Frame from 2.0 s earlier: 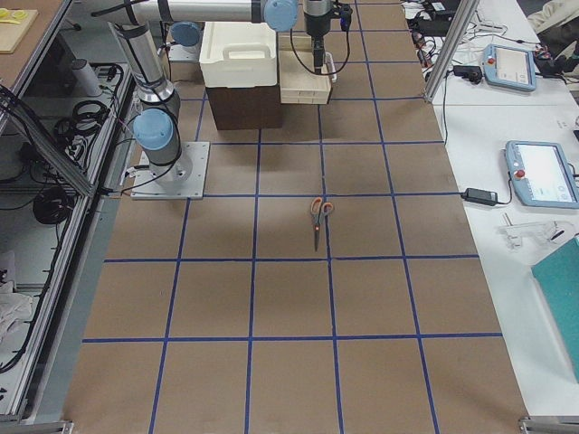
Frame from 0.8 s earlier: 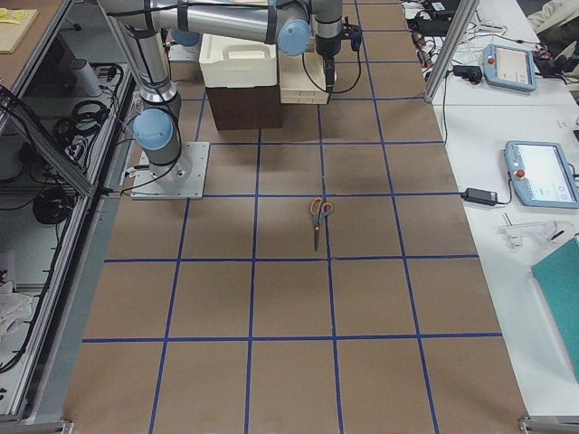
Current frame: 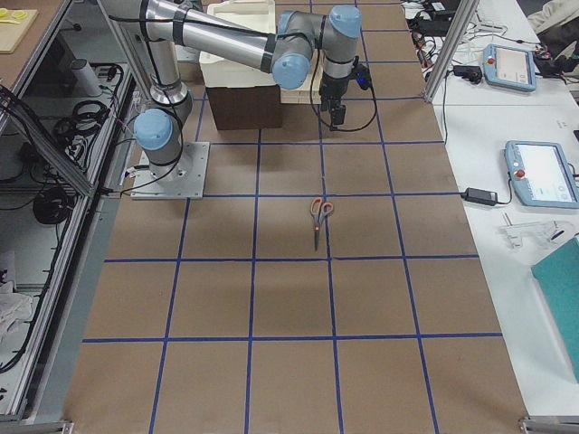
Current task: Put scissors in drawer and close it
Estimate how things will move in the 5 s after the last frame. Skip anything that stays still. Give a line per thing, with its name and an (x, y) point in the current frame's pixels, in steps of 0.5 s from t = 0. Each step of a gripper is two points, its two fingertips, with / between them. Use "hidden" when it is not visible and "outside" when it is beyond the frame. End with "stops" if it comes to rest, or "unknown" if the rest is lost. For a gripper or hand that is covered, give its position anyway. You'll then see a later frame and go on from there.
orange-handled scissors: (319, 219) (319, 219) (319, 219) (319, 219) (319, 219) (319, 219) (319, 219) (319, 219) (319, 219) (320, 220) (326, 206)
robot's right gripper: (323, 116)/(334, 134) (317, 146)/(340, 160) (313, 186)/(340, 193) (309, 217)/(335, 223) (307, 216)/(332, 221) (307, 211)/(332, 215) (308, 213)/(334, 216) (309, 216)/(334, 218) (309, 219)/(334, 221) (313, 222)/(328, 223) (317, 224)/(326, 225)

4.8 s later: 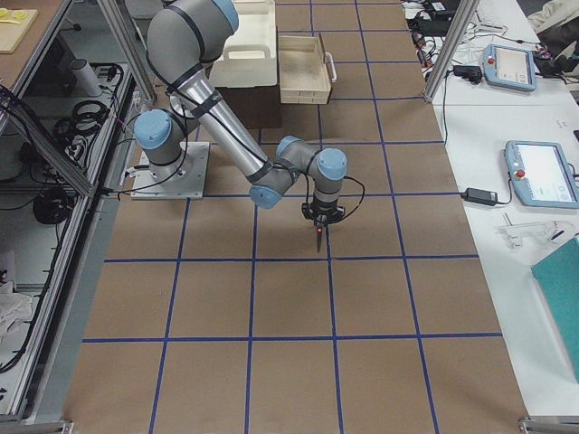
orange-handled scissors: (320, 221) (332, 191) (344, 161) (351, 129) (335, 88) (322, 65) (311, 57) (307, 59) (305, 62) (302, 65) (302, 67)
robot's right gripper: (315, 224)/(325, 225) (322, 223)/(331, 224) (342, 191)/(352, 192) (348, 129)/(358, 130) (332, 81)/(341, 82) (314, 60)/(322, 61) (307, 58)/(315, 58) (305, 61)/(313, 61) (302, 65)/(310, 65) (297, 68)/(305, 68) (296, 63)/(312, 64)

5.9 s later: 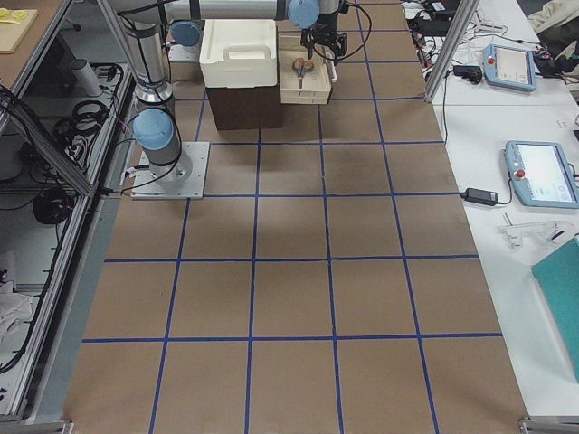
orange-handled scissors: (302, 71) (302, 71) (302, 71) (302, 71) (302, 71) (302, 71) (302, 71) (302, 71) (296, 71) (287, 71) (280, 71)
wooden drawer with white handle: (305, 70) (305, 70) (305, 70) (305, 70) (305, 70) (305, 70) (305, 70) (305, 70) (298, 70) (288, 70) (278, 70)
robot's left gripper: outside outside outside (331, 11)/(335, 23) (339, 40)/(344, 52) (338, 55)/(342, 69) (338, 62)/(340, 76) (338, 68)/(341, 81) (331, 67)/(334, 81) (321, 64)/(324, 78) (304, 61)/(307, 76)
robot's right gripper: (313, 59)/(335, 66) (325, 58)/(337, 72) (328, 59)/(331, 76) (327, 54)/(326, 71) (326, 56)/(327, 73) stops

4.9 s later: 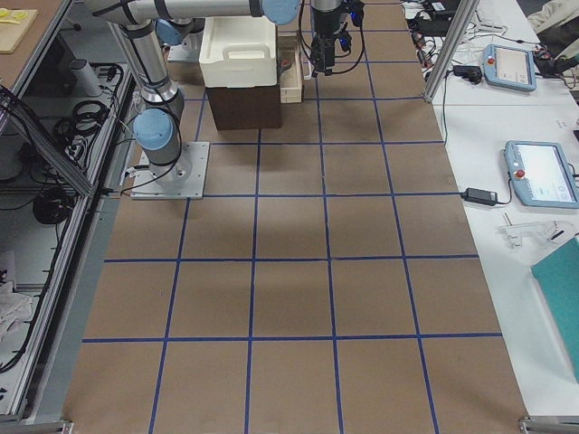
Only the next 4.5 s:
wooden drawer with white handle: (280, 70) (268, 70) (260, 70) stops
robot's left gripper: (308, 62)/(311, 76) (291, 62)/(293, 77) (285, 62)/(287, 77) (295, 64)/(297, 78) (319, 53)/(318, 66) (318, 22)/(317, 33) (301, 2)/(300, 13) outside outside outside

